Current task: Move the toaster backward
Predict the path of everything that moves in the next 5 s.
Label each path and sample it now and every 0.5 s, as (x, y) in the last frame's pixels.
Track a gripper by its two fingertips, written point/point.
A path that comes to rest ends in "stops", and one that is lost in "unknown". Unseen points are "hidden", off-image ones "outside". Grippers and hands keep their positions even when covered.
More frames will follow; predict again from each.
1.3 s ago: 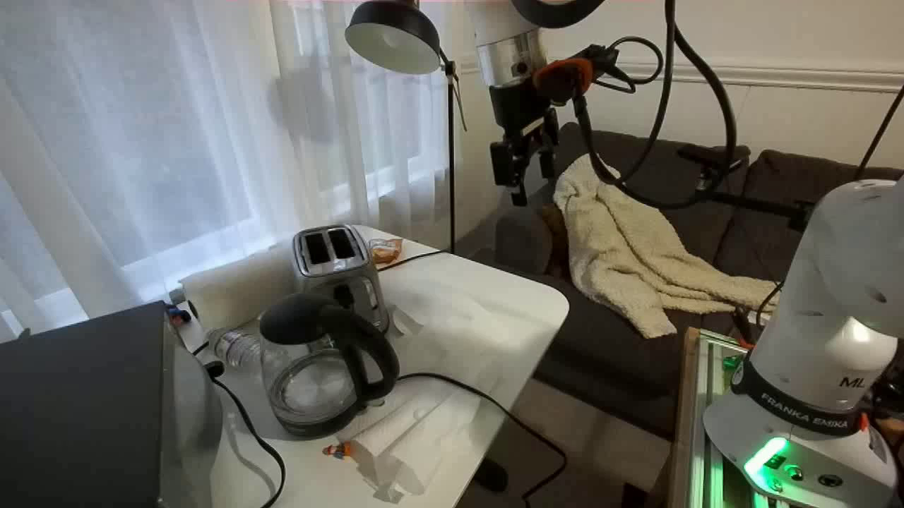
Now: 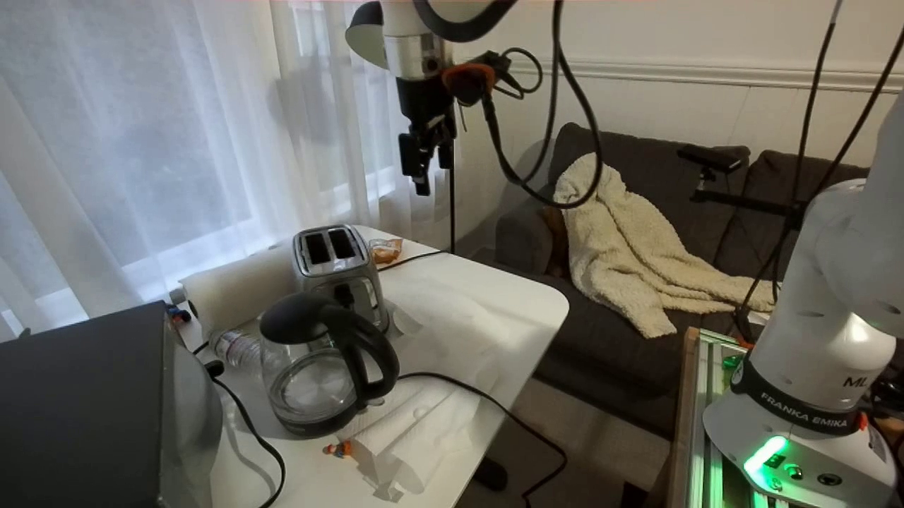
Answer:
silver two-slot toaster: (340, 281) (340, 281) (340, 281) (340, 281) (340, 281) (340, 281) (340, 281) (344, 279) (359, 277) (372, 277) (387, 277)
white paper towel sheet: (446, 329) (446, 329) (446, 329) (446, 329) (446, 329) (446, 329) (446, 329) (447, 329) (451, 329) (462, 330) (476, 331)
gripper: (446, 167)/(425, 192) (368, 172)/(351, 195) (334, 168)/(315, 189) (330, 168)/(312, 190) (304, 209)/(288, 231) (275, 242)/(269, 254) (279, 264)/(278, 265) (287, 262)/(287, 263) (314, 256)/(314, 256) (336, 254)/(336, 254) (361, 250)/(360, 250)

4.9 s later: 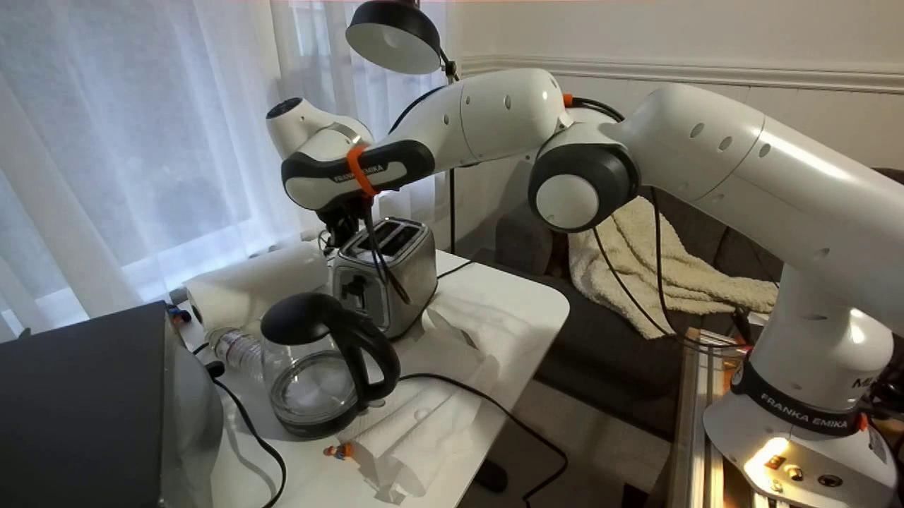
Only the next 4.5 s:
silver two-slot toaster: (384, 277) (407, 278) (409, 279) (410, 281) (419, 284) (428, 285) (435, 284) stops
white paper towel sheet: (472, 330) (501, 334) (507, 336) (509, 337) (519, 342) (530, 345) (537, 347) stops
gripper: (357, 251)/(357, 251) (388, 249)/(387, 249) (379, 259)/(379, 259) (359, 276)/(359, 276) (367, 287)/(367, 287) (378, 289)/(378, 289) (391, 287)/(391, 287) (383, 276)/(382, 277) (351, 240)/(350, 240) (324, 187)/(319, 190)

